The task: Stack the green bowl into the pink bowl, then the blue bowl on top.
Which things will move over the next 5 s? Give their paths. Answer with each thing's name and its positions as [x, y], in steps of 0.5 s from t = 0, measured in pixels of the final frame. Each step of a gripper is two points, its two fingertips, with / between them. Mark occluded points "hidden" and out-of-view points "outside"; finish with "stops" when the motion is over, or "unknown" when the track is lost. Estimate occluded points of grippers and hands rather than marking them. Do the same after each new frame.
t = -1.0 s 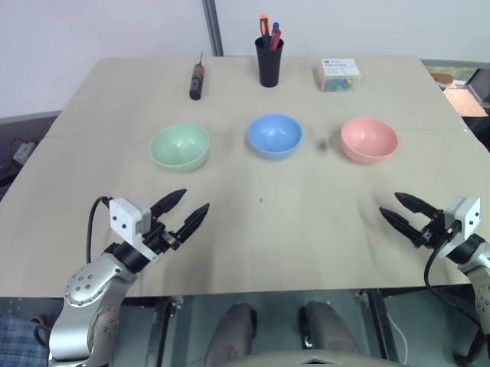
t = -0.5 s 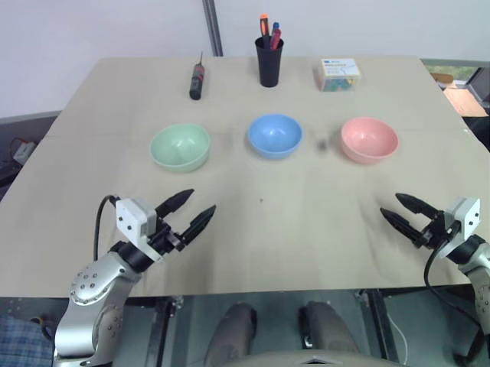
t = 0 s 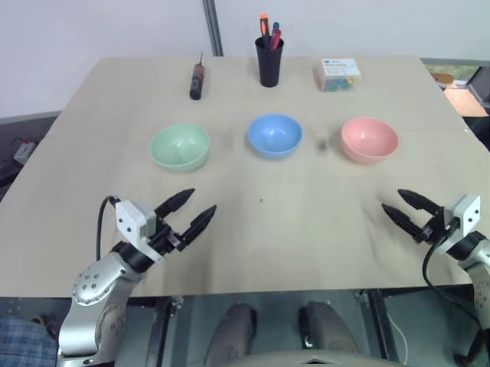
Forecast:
pink bowl: [369, 140] [369, 140] [369, 140] [354, 149] [331, 164] [303, 187] [300, 192] stops
green bowl: [180, 147] [180, 147] [180, 147] [180, 147] [180, 147] [180, 147] [183, 145] [180, 143] [174, 140] [168, 137] [222, 141]
left gripper: [195, 189]/[217, 205] [208, 170]/[229, 188] [217, 164]/[237, 183] [216, 166]/[237, 185] [214, 170]/[234, 189] [217, 170]/[237, 188] [209, 160]/[231, 173] [200, 153]/[220, 163] [192, 152]/[207, 160] [184, 151]/[194, 157] [228, 161]/[236, 169]
right gripper: [397, 190]/[381, 203] [390, 145]/[372, 160] [365, 139]/[350, 154] [348, 161]/[337, 174] [331, 182]/[322, 193] [294, 204]/[296, 216] [306, 158]/[296, 188] [328, 135]/[314, 172] [342, 133]/[327, 172] [355, 131]/[340, 171] [351, 132]/[337, 174]

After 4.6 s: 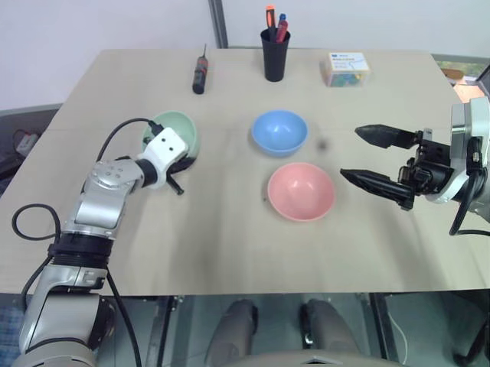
green bowl: [171, 137] [235, 142] [300, 147] [300, 171] [296, 187] stops
blue bowl: [279, 134] [277, 133] [274, 133] [274, 133] [275, 133] [271, 130] [263, 124] [272, 120] [290, 139] [297, 171] [297, 184]
left gripper: [185, 151]/[196, 158] [238, 164]/[246, 172] [291, 176]/[296, 187] [297, 141]/[297, 174] [273, 124]/[272, 164] [258, 132]/[257, 159] [260, 137]/[260, 152] [268, 143]/[268, 152] [279, 164]/[276, 173] [287, 177]/[277, 197] [273, 147]/[264, 192]
right gripper: [354, 130]/[340, 171] [350, 133]/[336, 175] [345, 136]/[332, 178] [346, 136]/[332, 178] [346, 136]/[332, 179] [346, 137]/[332, 179] [348, 139]/[333, 180] [350, 141]/[335, 183] [353, 145]/[338, 186] [356, 147]/[341, 187] [365, 153]/[349, 192]

